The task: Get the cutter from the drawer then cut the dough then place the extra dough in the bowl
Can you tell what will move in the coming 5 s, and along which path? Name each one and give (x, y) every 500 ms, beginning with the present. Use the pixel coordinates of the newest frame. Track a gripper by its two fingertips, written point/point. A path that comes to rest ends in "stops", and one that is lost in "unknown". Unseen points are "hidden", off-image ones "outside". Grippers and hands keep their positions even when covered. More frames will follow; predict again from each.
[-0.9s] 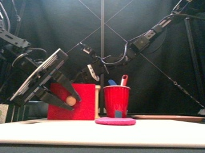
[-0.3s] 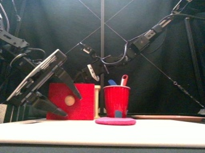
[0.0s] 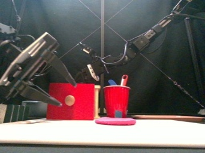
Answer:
round metal dough cutter: hidden hidden hidden hidden hidden hidden hidden hidden hidden (81, 85) (102, 72)
left gripper: (76, 86)/(61, 105) (66, 49)/(58, 68) (56, 20)/(58, 37) (51, 15)/(55, 30) (46, 9)/(52, 23) (44, 7)/(51, 21) (44, 7)/(51, 21) (45, 8)/(52, 22) (46, 12)/(52, 26) (46, 16)/(53, 29) (47, 20)/(53, 32)
right gripper: (68, 87)/(69, 88) (66, 84)/(68, 86) (63, 63)/(65, 66) (66, 68)/(70, 71) (69, 72)/(75, 77) (72, 79)/(78, 83) (73, 86)/(80, 89) (73, 91)/(79, 93) (72, 85)/(76, 87) (79, 77)/(81, 78) (100, 64)/(102, 65)

